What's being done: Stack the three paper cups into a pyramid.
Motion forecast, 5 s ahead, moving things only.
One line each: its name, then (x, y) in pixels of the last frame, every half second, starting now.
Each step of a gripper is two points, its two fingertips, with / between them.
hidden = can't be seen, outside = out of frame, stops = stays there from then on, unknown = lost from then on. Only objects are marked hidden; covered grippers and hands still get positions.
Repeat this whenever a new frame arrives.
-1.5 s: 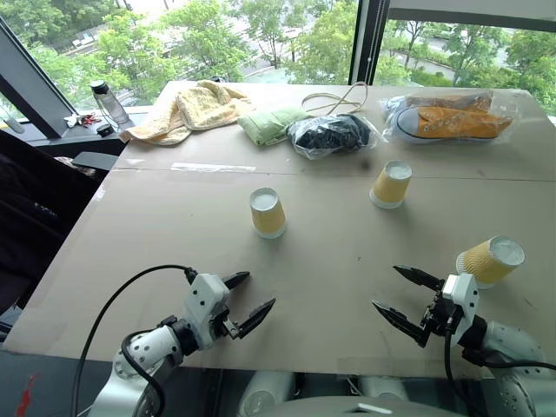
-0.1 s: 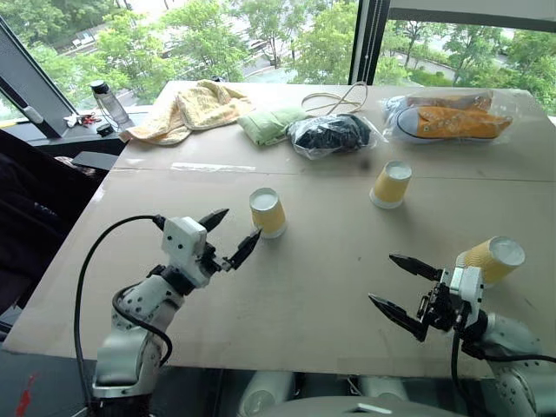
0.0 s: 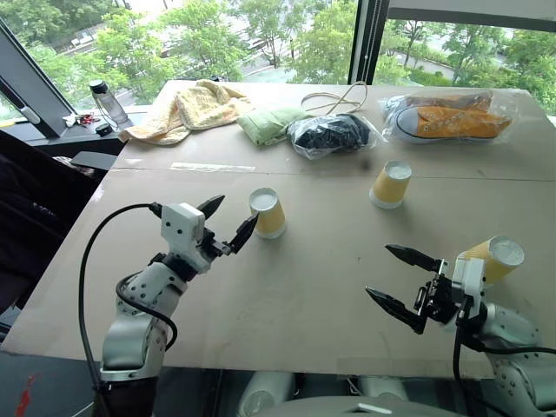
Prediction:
yellow paper cup: (268, 214) (272, 212) (276, 209) (276, 206) (302, 223) (321, 213) (321, 213) (321, 213) (318, 213) stops
yellow paper cup: (391, 185) (391, 185) (391, 185) (391, 185) (391, 185) (391, 185) (391, 185) (391, 185) (387, 184) (386, 182) (370, 212)
left gripper: (225, 195)/(259, 213) (243, 191)/(275, 210) (261, 187)/(290, 207) (265, 184)/(292, 196) (298, 200)/(319, 219) (318, 189)/(339, 208) (315, 181)/(333, 210) (312, 173)/(328, 213) (307, 165)/(325, 205) (308, 162)/(328, 200) (290, 197)/(308, 235)
right gripper: (365, 288)/(385, 246) (361, 276)/(382, 235) (357, 265)/(380, 223) (357, 264)/(381, 223) (357, 265)/(381, 224) (358, 261)/(383, 223) (366, 226)/(397, 200) (374, 192)/(410, 178) (374, 169)/(413, 160) (376, 169)/(404, 161) (359, 202)/(386, 188)

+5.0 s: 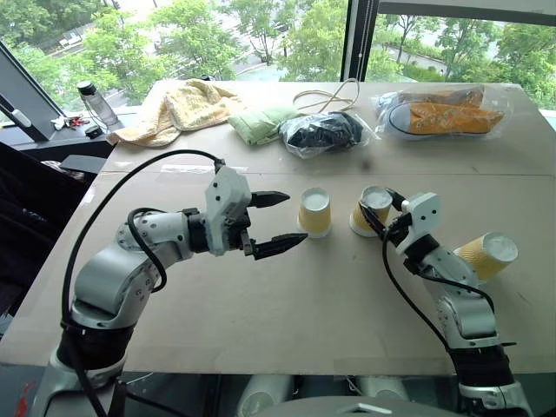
yellow paper cup: (370, 212) (364, 213) (357, 214) (352, 215) (354, 215) stops
yellow paper cup: (484, 258) (484, 258) (484, 258) (484, 258) (486, 260) (489, 262) (489, 262) (488, 262) (470, 240) (385, 159) (347, 174)
left gripper: (290, 197)/(308, 235) (290, 199)/(308, 237) (290, 202)/(308, 240) (289, 203)/(308, 242) (318, 198)/(332, 241) (346, 192)/(356, 239) (348, 191)/(360, 238) (346, 191)/(358, 238) (332, 199)/(345, 243) (274, 197)/(294, 235) (270, 187)/(294, 227)
right gripper: (359, 202)/(386, 188) (349, 203)/(378, 186) (340, 204)/(371, 184) (337, 203)/(370, 181) (396, 218)/(439, 201) (455, 232)/(507, 221) (480, 235)/(532, 234) (473, 244)/(518, 245) (466, 224)/(498, 222) (377, 148)/(405, 127) (334, 165)/(357, 142)

